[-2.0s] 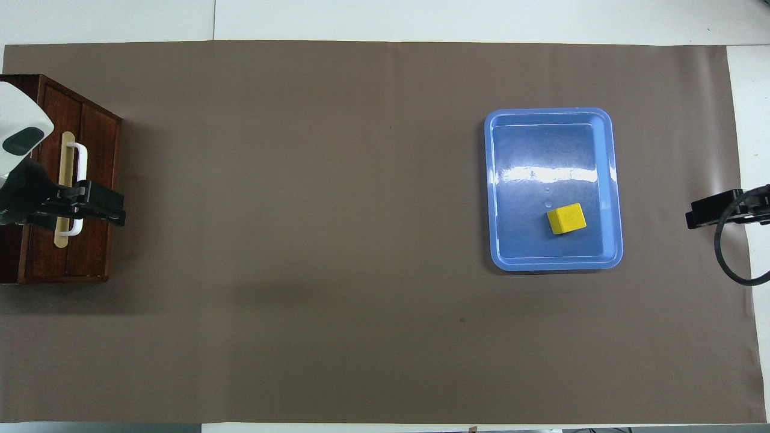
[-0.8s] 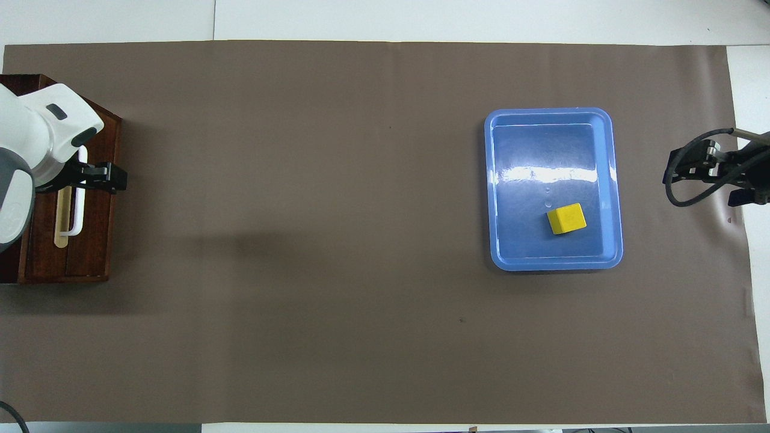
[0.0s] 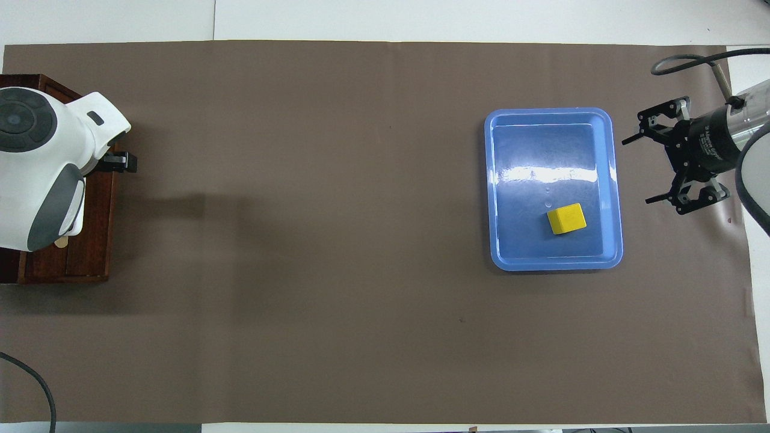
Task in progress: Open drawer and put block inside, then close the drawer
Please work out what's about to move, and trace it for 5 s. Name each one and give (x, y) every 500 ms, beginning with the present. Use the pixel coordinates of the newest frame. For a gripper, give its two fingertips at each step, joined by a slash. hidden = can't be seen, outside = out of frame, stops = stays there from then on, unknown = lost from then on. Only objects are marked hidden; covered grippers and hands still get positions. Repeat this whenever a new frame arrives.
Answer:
wooden drawer with white handle: (26, 182) (26, 182) (26, 182) (26, 182) (54, 184) (78, 185) (87, 185) stops
robot's left gripper: (109, 163)/(49, 158) (119, 169)/(61, 164) (124, 172)/(67, 166) (134, 170)/(78, 164) (162, 167)/(107, 164) (192, 169)/(139, 170) (200, 172)/(148, 173) (197, 168)/(144, 171) (195, 155)/(138, 167) (213, 147)/(171, 184) (233, 149)/(203, 196)
robot's right gripper: (647, 197)/(626, 144) (642, 195)/(632, 145) (621, 202)/(610, 156) (603, 220)/(588, 178) (597, 229)/(581, 188) (588, 232)/(574, 192) (584, 234)/(571, 194) (582, 235)/(569, 195) (576, 235)/(563, 196) stops

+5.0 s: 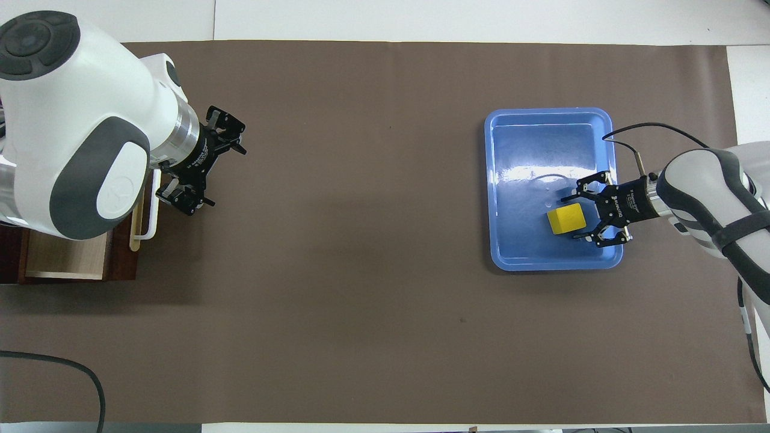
yellow block: (567, 219) (567, 219) (573, 209) (551, 187) (473, 168) (417, 168) (386, 182) (374, 195) (372, 199) stops
robot's left gripper: (234, 149)/(204, 197) (247, 152)/(224, 202) (252, 151)/(233, 203) (252, 146)/(243, 200) (264, 147)/(260, 202) (299, 149)/(297, 203) (321, 141)/(318, 195) (335, 148)/(335, 200) (343, 165)/(342, 215) (350, 172)/(349, 222) (354, 173)/(352, 223)
robot's right gripper: (573, 235)/(562, 201) (570, 230)/(562, 207) (576, 220)/(568, 196) (546, 195)/(540, 169) (472, 183)/(471, 156) (419, 179)/(420, 151) (384, 204)/(382, 176) (378, 213)/(376, 186) stops

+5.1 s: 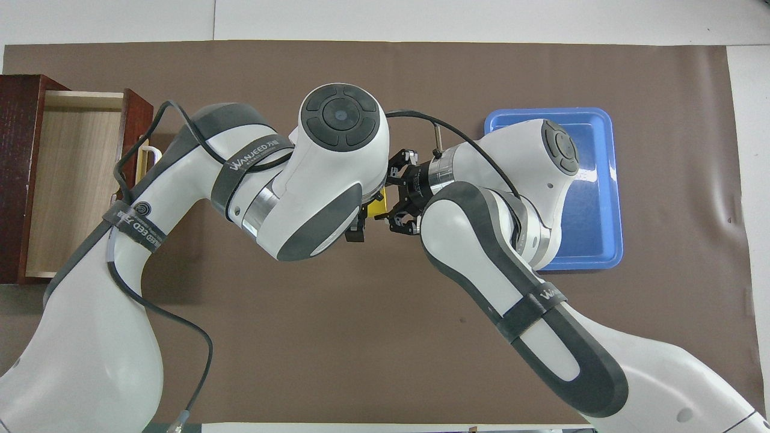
yellow block: (372, 201) (372, 201) (372, 201) (372, 202) (370, 201) (342, 193) (243, 165) (136, 142) (67, 141) (56, 147) (65, 155)
robot's left gripper: (354, 174)/(353, 223) (357, 177)/(355, 225) (358, 184)/(356, 220) (358, 187)/(357, 215) (357, 187)/(357, 215) (338, 184)/(338, 212) (227, 149)/(226, 178) (116, 124)/(112, 155) (36, 123)/(27, 156) (56, 132)/(45, 162) (58, 142)/(47, 171)
robot's right gripper: (379, 215)/(377, 188) (379, 216)/(377, 188) (379, 216)/(377, 189) (379, 217)/(377, 189) (380, 218)/(377, 188) (390, 220)/(387, 172) (449, 199)/(448, 148) (516, 204)/(508, 152) (607, 225)/(580, 175) (704, 240)/(652, 203) (744, 227)/(679, 209)

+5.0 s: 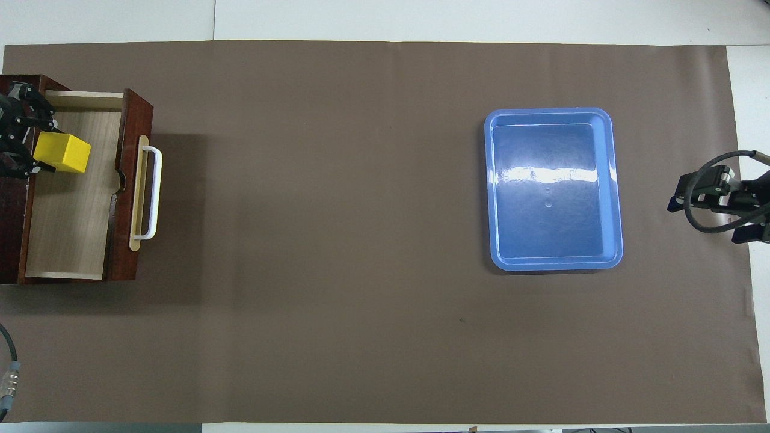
yellow block: (63, 153) (77, 170) (81, 178) (94, 177) (94, 179) (94, 180) (95, 181) (95, 182) (95, 182) (92, 182) hidden
wooden drawer with white handle: (88, 185) (88, 185) (88, 185) (88, 185) (88, 185) (88, 185) (88, 185) (88, 185) (88, 185) (85, 184) (64, 183)
robot's left gripper: (56, 140)/(46, 169) (62, 155)/(52, 183) (70, 161)/(63, 190) (79, 160)/(73, 189) (78, 163)/(72, 192) (75, 150)/(65, 198) (68, 124)/(55, 177) (129, 127)/(118, 179) (146, 146)/(134, 193) (127, 143)/(118, 191) (103, 140)/(96, 188)
robot's right gripper: (743, 228)/(679, 208) (730, 217)/(665, 206) (709, 198)/(644, 199) (710, 197)/(645, 200) (714, 198)/(649, 200) (715, 197)/(651, 201) stops

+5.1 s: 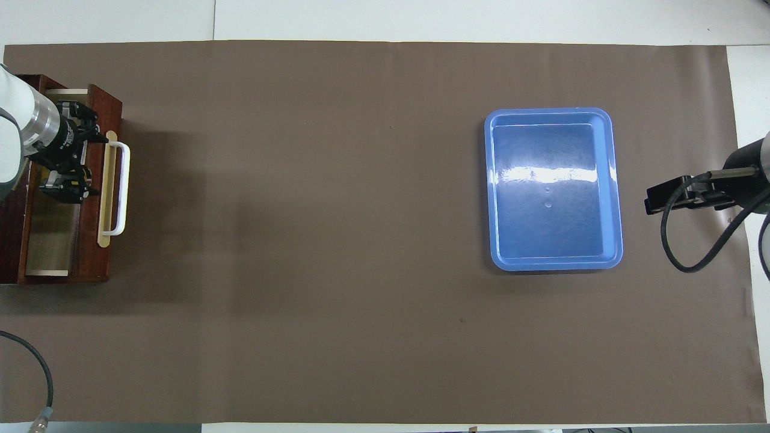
wooden drawer with white handle: (60, 183) (37, 182) (27, 182) stops
robot's left gripper: (95, 139)/(87, 188) (61, 137)/(51, 186) (45, 134)/(34, 184) (46, 135)/(34, 185) (68, 134)/(47, 185) (96, 167)/(46, 209) (96, 194)/(29, 215) (85, 201)/(16, 217) (86, 201)/(15, 212) (100, 206)/(29, 210) (93, 206)/(23, 209)

